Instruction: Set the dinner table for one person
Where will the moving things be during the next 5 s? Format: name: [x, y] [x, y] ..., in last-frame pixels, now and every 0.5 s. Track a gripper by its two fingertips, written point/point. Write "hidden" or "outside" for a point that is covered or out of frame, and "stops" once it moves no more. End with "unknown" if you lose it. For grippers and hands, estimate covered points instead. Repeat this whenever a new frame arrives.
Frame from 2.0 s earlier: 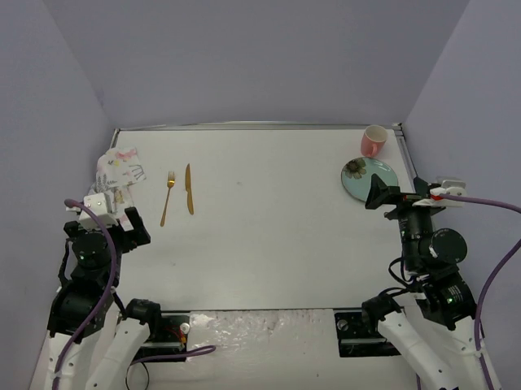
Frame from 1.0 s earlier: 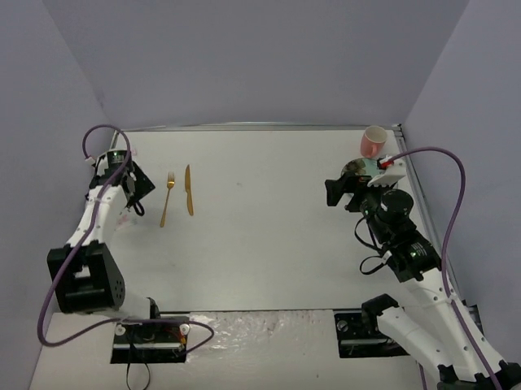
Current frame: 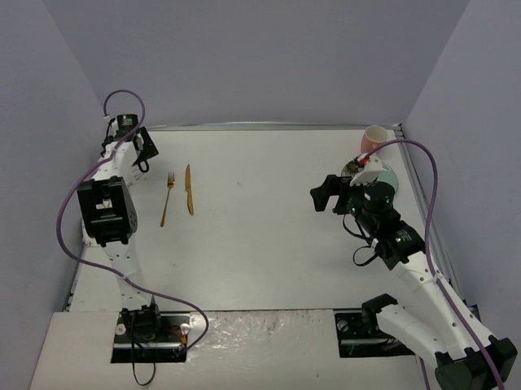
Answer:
animal print cloth placemat: [111, 195] [111, 195] [111, 195] [111, 195] [111, 194] [148, 189] [240, 184] [307, 215] [299, 204] [287, 193] [287, 191]
robot's left gripper: [124, 168]/[148, 157] [132, 176]/[154, 168] [130, 179]/[150, 170] [138, 176]/[142, 174] [136, 180]/[137, 179] [110, 113]/[112, 112] [256, 112]/[258, 112] [294, 168]/[296, 169] [286, 141]/[287, 141] [277, 133]/[278, 134] [269, 129]/[271, 129]
robot's right gripper: [311, 190]/[341, 188] [310, 191]/[339, 188] [310, 191]/[339, 189] [310, 192]/[339, 190] [311, 192]/[339, 190] [311, 192]/[340, 189] [323, 191]/[352, 189] [335, 202]/[365, 204] [311, 219]/[338, 223] [292, 221]/[316, 221] [272, 229]/[295, 225]

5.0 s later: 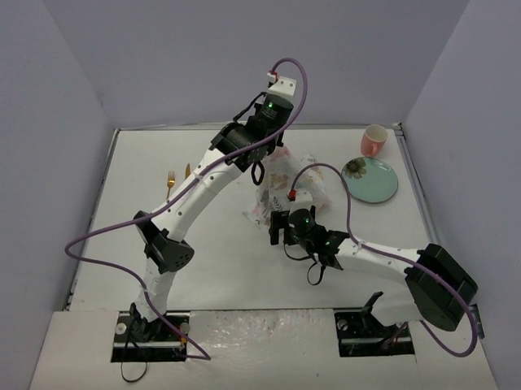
animal print cloth placemat: [287, 191] [287, 191] [287, 191] [274, 174] [261, 157] [259, 165] [285, 141] [284, 187] [282, 205] [282, 211] [282, 211]
robot's left gripper: [269, 129]/[270, 129] [267, 129]/[269, 130] [266, 131]/[267, 131] [245, 117]/[246, 118] [194, 87]/[196, 87] [205, 93]/[206, 93] [217, 86]/[219, 86] [183, 165]/[190, 165] [159, 154]/[188, 149] [206, 188]/[230, 185] [215, 159]/[239, 158]
robot's right gripper: [271, 230]/[295, 226] [267, 231]/[289, 229] [276, 229]/[287, 229] [292, 205]/[293, 205] [313, 137]/[315, 137] [327, 143]/[329, 142] [337, 128]/[340, 128] [295, 208]/[300, 205] [294, 210]/[319, 203] [300, 220]/[325, 220] [286, 235]/[310, 234]

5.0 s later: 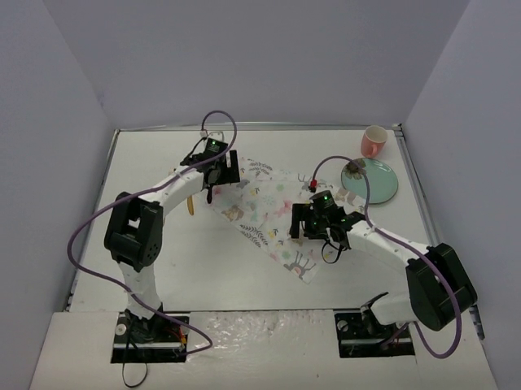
animal print cloth placemat: [282, 211] [282, 211] [281, 210] [279, 209] [277, 209] [274, 212] [271, 214] [270, 215] [271, 214] [281, 215] [285, 217]
robot's left gripper: [211, 179]/[234, 177] [225, 162]/[242, 164] [224, 168]/[240, 170] [235, 166]/[236, 166] [238, 159]/[239, 159] [241, 155]/[242, 155] [242, 154]/[243, 154] [220, 148]/[241, 149] [216, 179]/[239, 180] [233, 188]/[256, 190] [240, 189]/[262, 189]
robot's right gripper: [291, 232]/[315, 231] [281, 236]/[305, 233] [280, 234]/[304, 231] [280, 234]/[304, 231] [278, 240]/[301, 237] [277, 248]/[299, 245] [287, 267]/[311, 265] [296, 211]/[322, 214] [306, 206]/[330, 214] [323, 202]/[345, 215] [333, 205]/[356, 220]

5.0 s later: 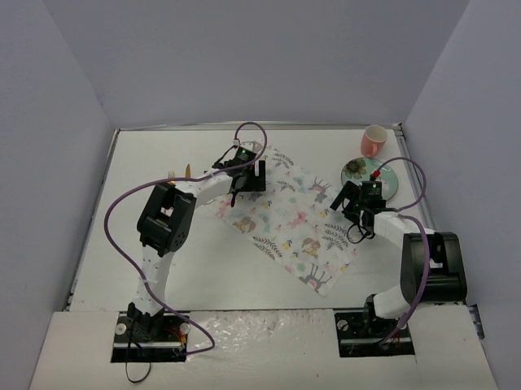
animal print cloth placemat: [286, 217] [286, 217] [286, 217] [286, 217] [285, 216] [281, 211] stops
robot's left gripper: [240, 188]/[262, 188] [238, 189]/[260, 188] [228, 183]/[253, 185] [245, 157]/[270, 162] [248, 166]/[272, 170] [242, 158]/[265, 161] [241, 161]/[265, 163] [234, 161]/[259, 162] [219, 159]/[246, 160] [180, 178]/[211, 180] [156, 189]/[189, 189]
robot's right gripper: [333, 206]/[356, 220] [333, 206]/[356, 220] [337, 192]/[361, 206] [336, 200]/[360, 214] [335, 204]/[358, 218] [336, 203]/[360, 217] [334, 204]/[357, 217] [327, 207]/[349, 221] [365, 199]/[381, 220] [382, 196]/[389, 219] [384, 184]/[389, 205]

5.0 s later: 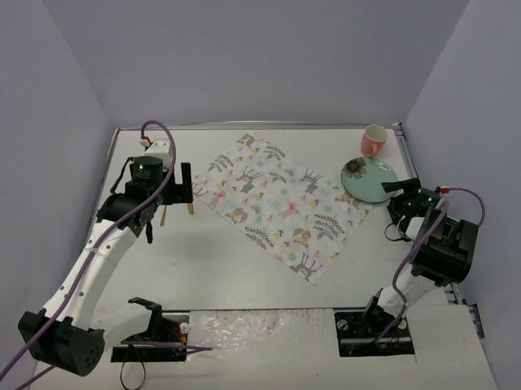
green plate with flower: [370, 180] [370, 180] [368, 183] [366, 185] [332, 181] [287, 183] [273, 186] [273, 192] stops
robot's right gripper: [384, 185]/[389, 207] [385, 182]/[388, 197] [385, 197]/[386, 199] [387, 200]/[388, 202] [346, 188]/[347, 189] [302, 181]/[303, 183] [296, 184]/[297, 185] [296, 194]/[297, 195] [294, 190]/[304, 196] [325, 160]/[350, 168] [360, 157]/[384, 165]

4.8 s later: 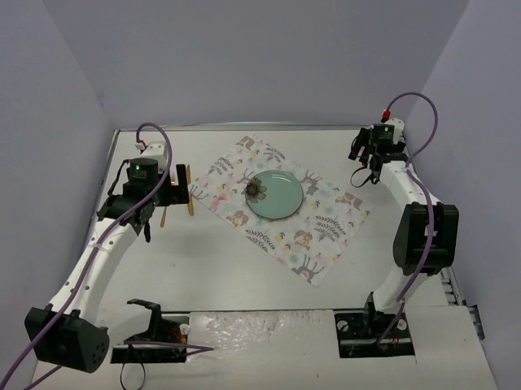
pink mug: hidden hidden [374, 141] [374, 143] [373, 152] [365, 163] [356, 170] [347, 176] [348, 188] [347, 194] [349, 199]
robot's right gripper: [357, 154]/[381, 163] [363, 153]/[383, 157] [367, 148]/[381, 151] [372, 146]/[376, 147] [370, 162]/[374, 162] [361, 174]/[365, 175] [356, 171]/[360, 171] [349, 183]/[353, 183] [349, 196]/[353, 196] [347, 203]/[351, 203] [350, 207]/[354, 207]

